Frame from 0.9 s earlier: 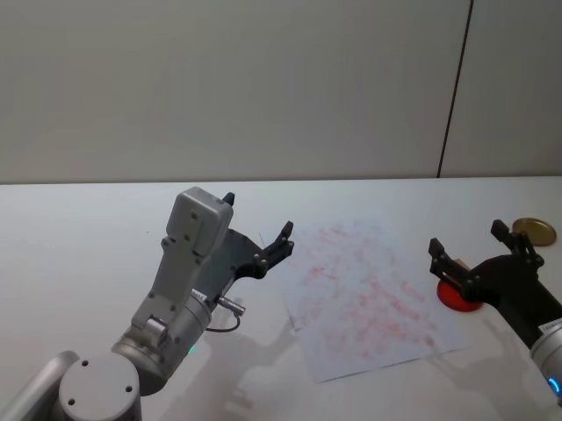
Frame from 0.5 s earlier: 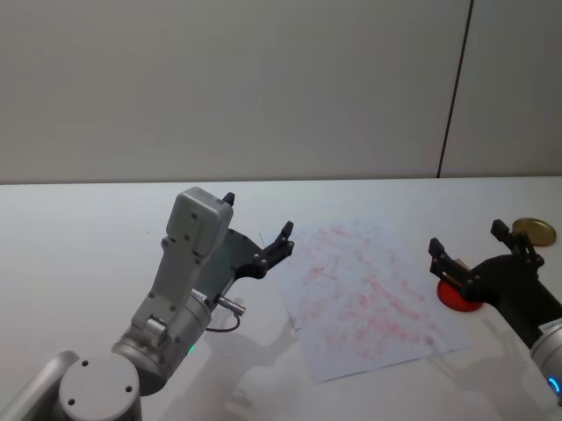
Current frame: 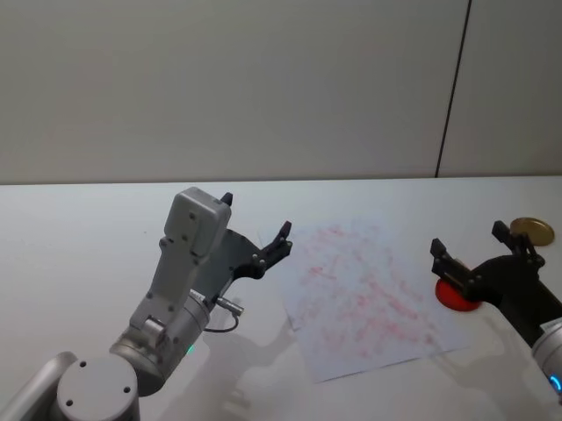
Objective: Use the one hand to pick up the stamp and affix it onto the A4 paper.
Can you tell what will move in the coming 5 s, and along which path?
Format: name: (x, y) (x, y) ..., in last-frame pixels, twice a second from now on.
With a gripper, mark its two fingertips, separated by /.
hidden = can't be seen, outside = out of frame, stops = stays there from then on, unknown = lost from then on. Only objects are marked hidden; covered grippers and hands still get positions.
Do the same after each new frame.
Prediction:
wooden block stamp: (462, 278) (462, 278) (462, 278) (462, 278) (462, 278) (458, 277) (449, 265) (426, 267) (407, 292) (399, 312) (398, 322)
robot's right gripper: (434, 245)/(492, 227) (450, 257)/(503, 242) (450, 270)/(499, 255) (439, 279)/(486, 263) (436, 280)/(467, 269) (444, 274)/(455, 269) (438, 261)/(449, 256) (414, 264)/(425, 259) (397, 291)/(408, 286) (391, 313)/(401, 307) (390, 324)/(400, 318)

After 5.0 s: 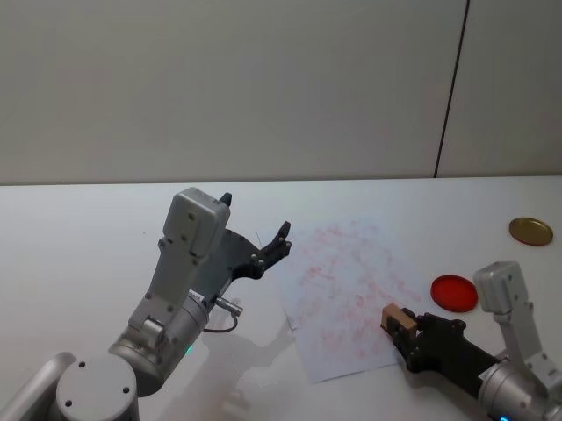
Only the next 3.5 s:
wooden block stamp: (398, 322) (401, 323) (418, 281) (447, 252) (464, 254) (465, 271) (460, 281) (459, 280)
robot's right gripper: (390, 324)/(400, 318) (391, 325)/(401, 319) (402, 283)/(412, 278) (440, 243)/(451, 238) (459, 250)/(470, 246) (453, 270)/(463, 266) (448, 282)/(458, 277) (437, 283)/(466, 272)

